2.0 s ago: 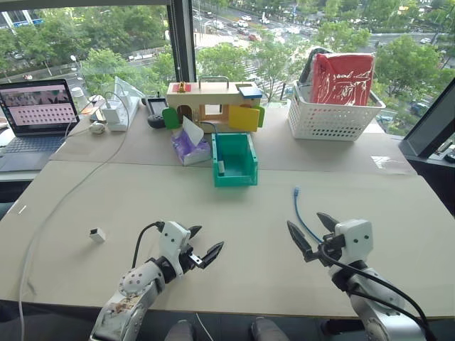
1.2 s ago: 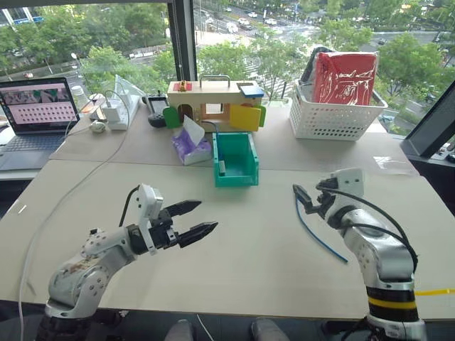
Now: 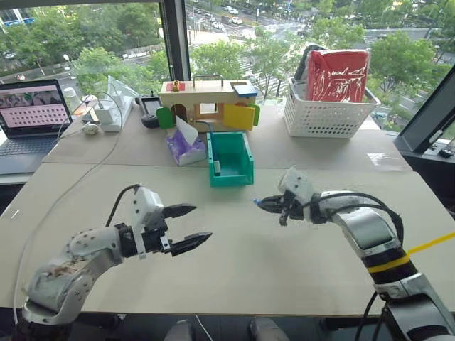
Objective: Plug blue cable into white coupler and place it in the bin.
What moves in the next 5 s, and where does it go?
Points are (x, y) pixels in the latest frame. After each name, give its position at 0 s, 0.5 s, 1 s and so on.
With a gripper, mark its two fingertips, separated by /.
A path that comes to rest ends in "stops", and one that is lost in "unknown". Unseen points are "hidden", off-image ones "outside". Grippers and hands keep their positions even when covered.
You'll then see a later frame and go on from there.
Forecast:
blue network cable: (299, 207) (269, 232) (273, 234) (273, 234) (279, 237) (282, 215) (286, 220) (290, 222) (291, 222) (291, 221) (291, 218)
left gripper: (197, 207)/(213, 233) (204, 230)/(211, 264) (220, 231)/(225, 264) (235, 234)/(240, 264) (240, 244)/(240, 249) (252, 223)/(255, 229) (256, 230)/(258, 236) (259, 231)/(261, 237) (260, 233)/(262, 239) stops
right gripper: (257, 205)/(259, 201) (232, 247)/(234, 242) (250, 227)/(250, 194) (268, 222)/(279, 192) (277, 242)/(290, 215) (261, 239)/(266, 239) (279, 232)/(284, 232) (248, 218)/(255, 222) (258, 215)/(264, 220) (262, 219)/(267, 224) (267, 223)/(269, 227)

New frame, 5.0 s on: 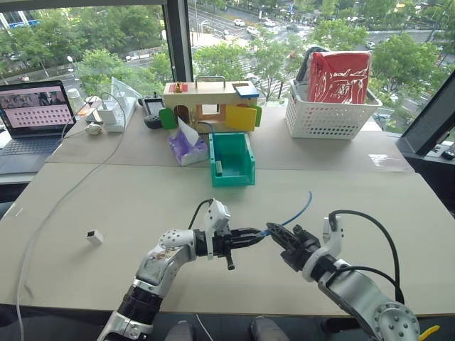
blue network cable: (291, 218) (292, 223) (292, 222) (291, 216) (295, 211) (277, 208) (266, 203) (255, 199) (265, 198) (296, 200) (317, 199)
white coupler: (97, 235) (97, 235) (97, 235) (97, 235) hidden hidden hidden (90, 240) (132, 221) (203, 215) (254, 232)
left gripper: (262, 231)/(264, 237) (262, 232)/(265, 238) (263, 231)/(266, 237) (247, 232)/(255, 248) (211, 197)/(223, 220) (152, 198)/(172, 213) (114, 217)/(142, 223) (76, 237)/(111, 233) (127, 216)/(145, 218) (207, 210)/(212, 218) (257, 228)/(261, 238)
right gripper: (267, 223)/(269, 227) (259, 221)/(262, 227) (262, 224)/(265, 228) (266, 222)/(268, 226) (269, 215)/(271, 220) (255, 212)/(257, 216) (245, 208)/(247, 213) (235, 205)/(237, 210) (244, 205)/(246, 209) (271, 203)/(273, 207) (282, 216)/(282, 222)

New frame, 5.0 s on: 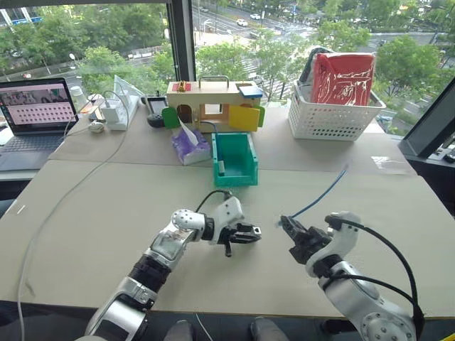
blue network cable: (317, 199) (301, 204) (297, 207) (292, 210) (290, 210) (287, 205) (285, 200) (275, 202) (269, 203) (318, 174) (266, 107)
white coupler: (254, 232) (261, 234) (258, 234) (256, 234) (255, 234) (256, 234) (256, 234) (253, 236) (245, 237) (282, 203) (240, 139)
left gripper: (257, 228)/(261, 238) (264, 230)/(269, 240) (260, 231)/(265, 241) (259, 231)/(263, 240) (258, 231)/(262, 240) (257, 230)/(263, 239) (257, 230)/(263, 238) (255, 232)/(261, 240) (246, 234)/(252, 242) (212, 211)/(229, 229) (202, 204)/(220, 221)
right gripper: (282, 216)/(282, 222) (269, 218)/(271, 224) (267, 221)/(268, 228) (265, 222)/(266, 229) (264, 222)/(266, 228) (263, 222)/(265, 227) (262, 221)/(264, 227) (256, 224)/(259, 229) (247, 227)/(251, 232) (291, 190)/(292, 197) (247, 124)/(250, 130)

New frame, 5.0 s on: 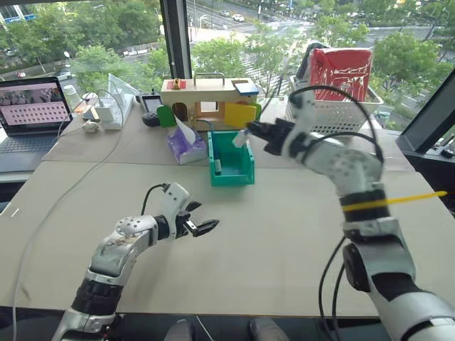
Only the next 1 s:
blue network cable: (266, 107) (248, 135) (250, 135)
white coupler: (240, 139) (250, 171) (252, 172)
left gripper: (202, 204)/(220, 221) (178, 199)/(200, 213) (159, 182)/(182, 195)
right gripper: (247, 124)/(250, 130) (234, 131)/(249, 126) (297, 177)/(321, 162)

